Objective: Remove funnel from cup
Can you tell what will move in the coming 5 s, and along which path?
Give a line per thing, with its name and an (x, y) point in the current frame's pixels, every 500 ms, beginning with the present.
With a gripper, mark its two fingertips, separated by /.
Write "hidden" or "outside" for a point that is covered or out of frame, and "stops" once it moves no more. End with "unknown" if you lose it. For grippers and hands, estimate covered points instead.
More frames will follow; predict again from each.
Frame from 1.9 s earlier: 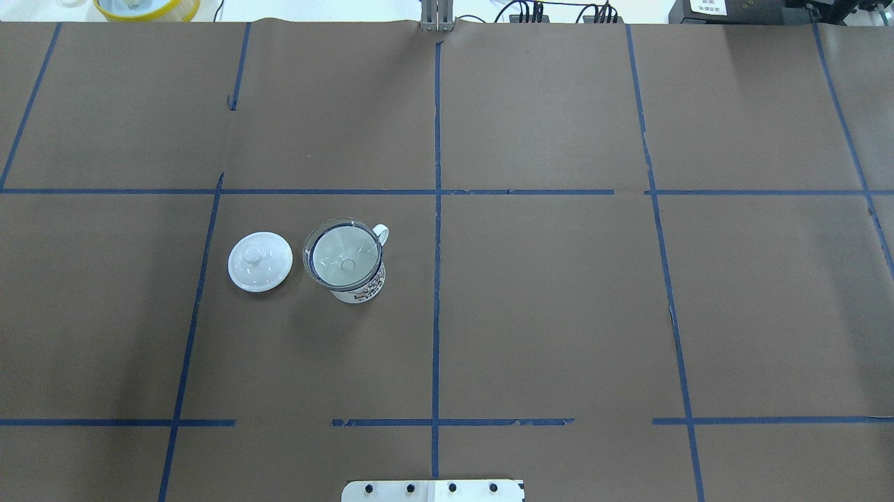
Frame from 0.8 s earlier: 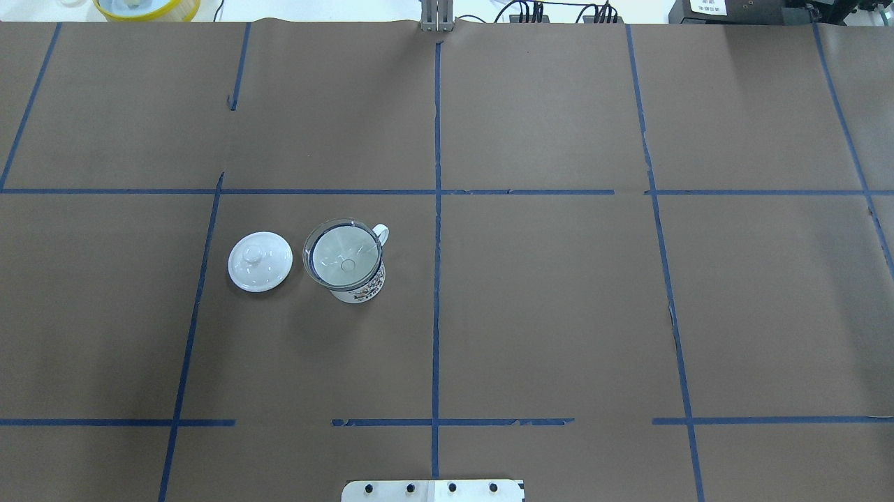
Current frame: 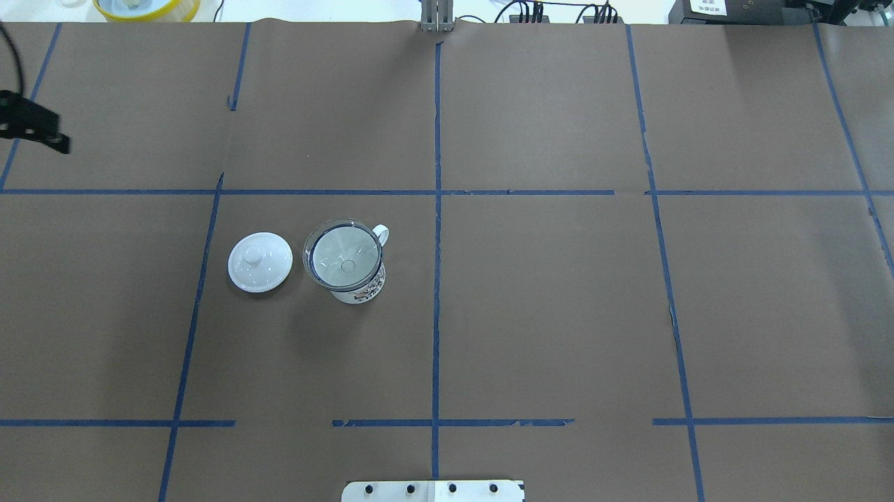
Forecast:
clear funnel: (344, 255) (344, 255) (344, 255) (344, 255) (344, 255) (341, 254) (325, 245) (283, 205) (262, 133) (272, 104) (287, 110)
robot's left gripper: outside/(63, 148) (182, 170)/(251, 168) (290, 213)/(353, 204) (345, 242)/(402, 235) (365, 251)/(393, 248) (373, 250)/(377, 249) (366, 247)/(369, 247) (327, 195)/(330, 194) (295, 110)/(298, 108) (292, 65)/(294, 63) (296, 81)/(297, 79)

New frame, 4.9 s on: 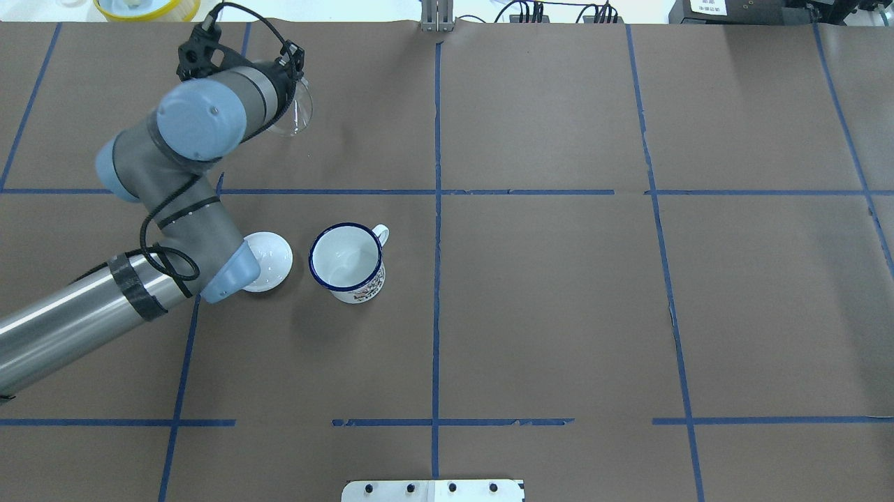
clear funnel: (285, 106) (291, 120) (293, 125) (295, 129) (297, 134) stops
robot's left gripper: (295, 73)/(296, 71) (296, 93)/(297, 91) (295, 98)/(296, 96) (291, 113)/(302, 85) (290, 122)/(314, 81) (263, 171)/(304, 139) (254, 224)/(305, 205) (234, 245)/(287, 235) (222, 256)/(275, 248) (230, 255)/(277, 248) (242, 255)/(271, 251)

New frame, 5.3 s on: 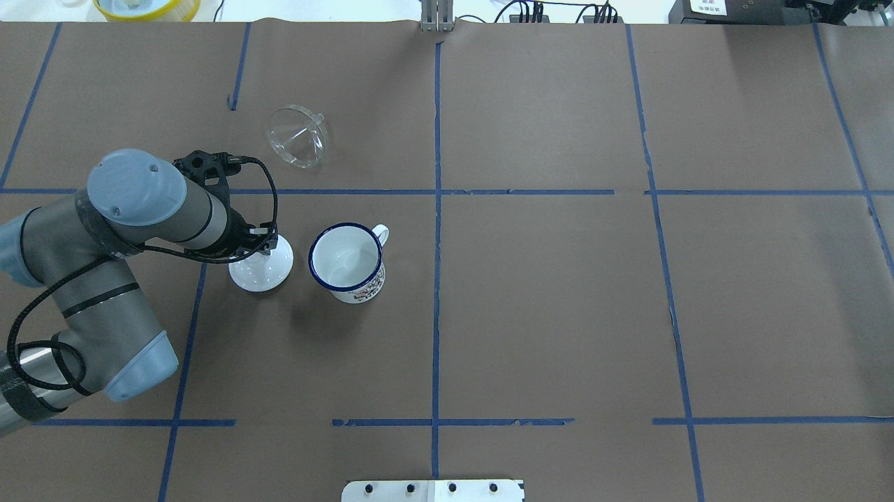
white lid with knob: (260, 262) (250, 246) (223, 214) (281, 218) (320, 235) (341, 251) stops
robot's left gripper: (243, 254)/(269, 250) (237, 238)/(257, 235) (204, 203)/(227, 197) (263, 206)/(286, 198) (313, 226)/(335, 219) (325, 240)/(346, 233) (327, 240)/(348, 233) (326, 241)/(347, 234) (321, 242)/(354, 231) (307, 243)/(365, 224) (315, 240)/(373, 221)

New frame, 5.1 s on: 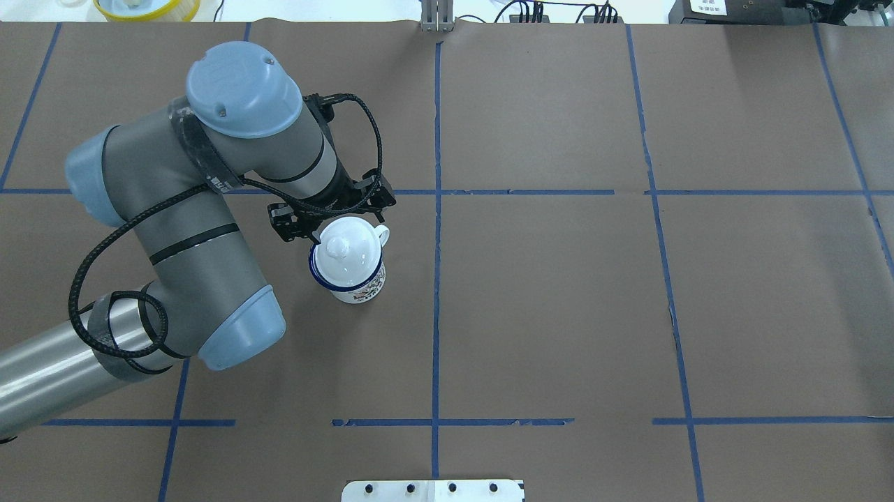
robot's left gripper: (322, 237)/(379, 217) (352, 225)/(406, 203) (363, 217)/(416, 196) (362, 218)/(415, 196) (364, 224)/(415, 203) (366, 227)/(418, 206) (365, 219)/(419, 197) (280, 181)/(341, 165) (139, 116)/(200, 118) outside/(40, 116) outside

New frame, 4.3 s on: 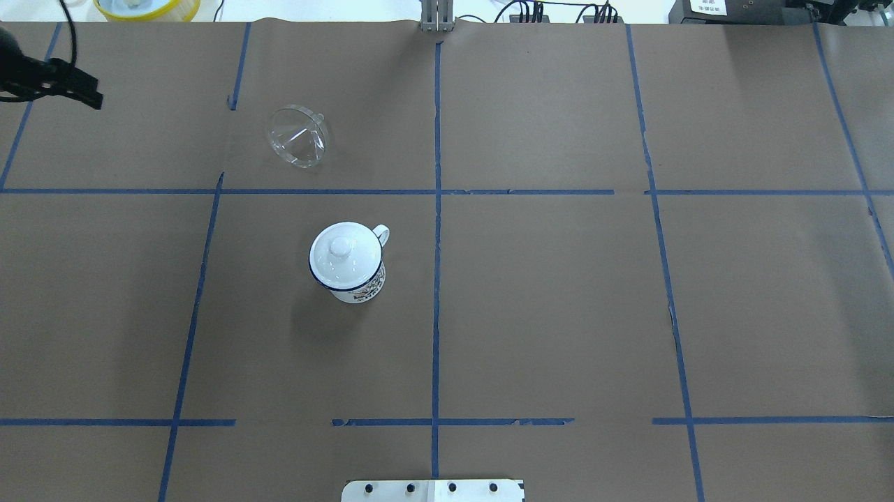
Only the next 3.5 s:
robot's left gripper: (36, 96)/(99, 105) outside outside outside outside outside stops

